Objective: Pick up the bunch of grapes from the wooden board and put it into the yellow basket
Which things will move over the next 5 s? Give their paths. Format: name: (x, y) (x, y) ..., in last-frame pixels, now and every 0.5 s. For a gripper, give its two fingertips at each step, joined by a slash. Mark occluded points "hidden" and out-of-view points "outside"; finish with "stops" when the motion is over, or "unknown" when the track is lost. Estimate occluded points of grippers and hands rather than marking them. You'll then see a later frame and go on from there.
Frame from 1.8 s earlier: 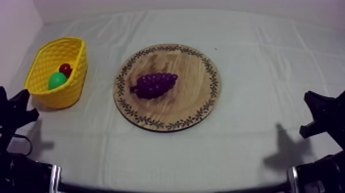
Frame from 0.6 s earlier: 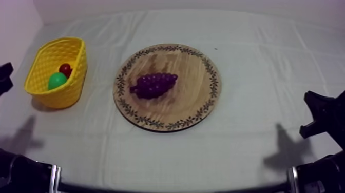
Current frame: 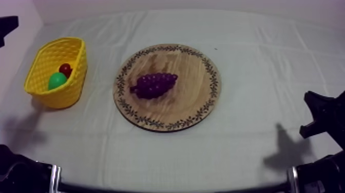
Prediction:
robot's left gripper: (19, 25)/(19, 25) (55, 5)/(55, 5) (99, 2)/(99, 2) (135, 13)/(135, 13) (136, 18)/(136, 18) (114, 16)/(139, 42) (118, 41)/(141, 70) (128, 61)/(148, 87) (139, 69)/(155, 95) (146, 74)/(160, 98) (150, 75)/(159, 92)

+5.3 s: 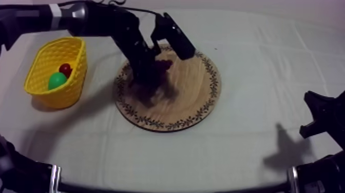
purple grape bunch: (150, 74) (123, 64) (84, 40) (64, 40) (55, 58) (52, 68) (56, 71) stops
red toy fruit: (66, 71) (66, 71) (66, 71) (66, 71) (66, 70) (67, 68) (73, 63) stops
robot's left gripper: (148, 69)/(158, 84) (121, 59)/(132, 76) (79, 33)/(96, 43) (54, 36)/(72, 40) (50, 61)/(67, 64) (47, 67)/(63, 70) (41, 63)/(69, 65) (42, 46)/(60, 44) (33, 27)/(33, 27) (16, 50)/(16, 50) (22, 88)/(22, 88)

